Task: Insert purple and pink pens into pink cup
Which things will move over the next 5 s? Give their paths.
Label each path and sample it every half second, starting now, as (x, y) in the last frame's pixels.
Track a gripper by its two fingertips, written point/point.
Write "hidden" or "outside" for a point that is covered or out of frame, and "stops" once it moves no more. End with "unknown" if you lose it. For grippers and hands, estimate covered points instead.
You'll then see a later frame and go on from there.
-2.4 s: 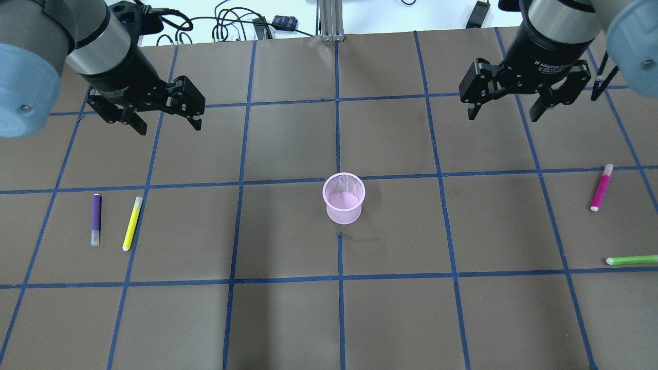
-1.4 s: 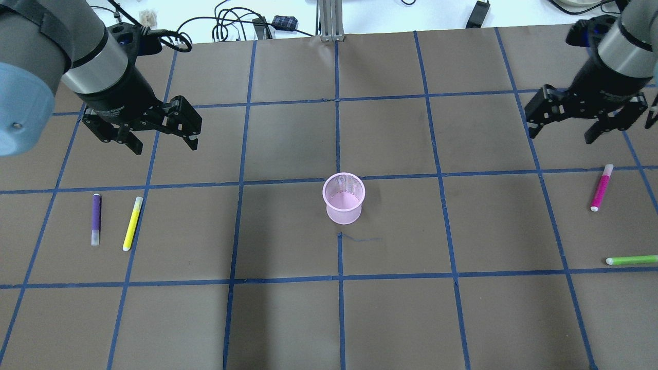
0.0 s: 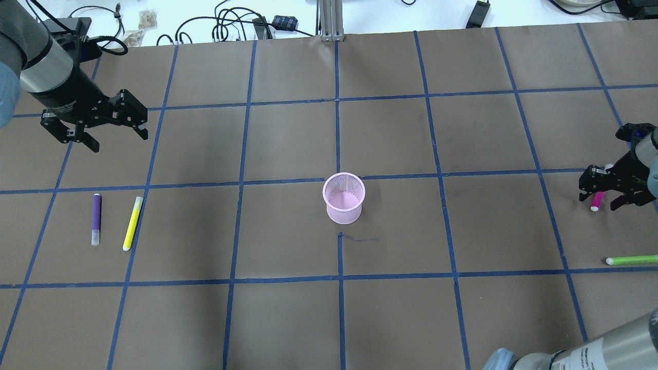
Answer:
pink pen: (601, 187) (604, 187) (587, 178) (538, 160) (418, 150) (341, 164) (325, 182) (341, 198) stops
purple pen: (96, 219) (96, 219) (96, 219) (96, 219) (96, 219) (96, 219) (95, 217) (94, 215) (78, 195) (88, 170) (155, 150)
robot's left gripper: (101, 149)/(146, 137) (84, 155)/(123, 147) (62, 176)/(99, 164) (66, 192)/(102, 180) (76, 203)/(108, 191) (89, 204)/(105, 197) (92, 200)/(99, 197) (90, 197)/(97, 195) (72, 177)/(79, 175) (81, 149)/(88, 147) (118, 101)/(126, 99)
robot's right gripper: (583, 198)/(611, 207) (598, 204)/(606, 206) (605, 195)/(612, 197) (546, 173)/(552, 176) (404, 155)/(410, 161) (320, 166)/(324, 174) (306, 190)/(310, 197) (308, 192)/(312, 200) (323, 150)/(340, 183) (389, 114)/(422, 142) (453, 91)/(503, 101)

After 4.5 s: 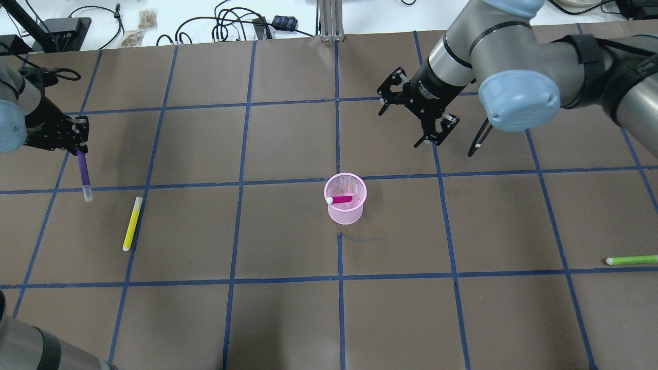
purple pen: (83, 172) (150, 152) (217, 132) (284, 113) (322, 149) hidden hidden hidden hidden hidden hidden
robot's left gripper: (79, 152)/(87, 150) (114, 104)/(122, 102) (188, 75)/(196, 72) (266, 87)/(273, 83) (305, 123)/(312, 120) (321, 140)/(328, 137) (325, 149)/(331, 145) (327, 154)/(333, 151) (332, 166)/(341, 162) (326, 160)/(352, 151) (286, 137)/(329, 130)
robot's right gripper: (384, 115)/(416, 144) (451, 93)/(500, 103) (469, 69)/(527, 66) (467, 86)/(522, 82) stops

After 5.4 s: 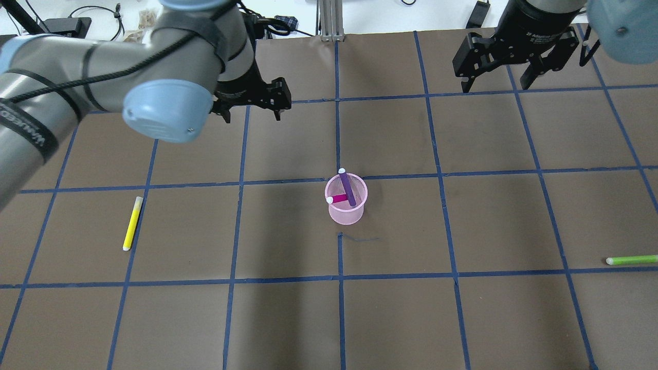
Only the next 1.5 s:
robot's left gripper: (230, 120)/(275, 117) (162, 130)/(210, 126) (140, 145)/(190, 146) (131, 148)/(182, 148)

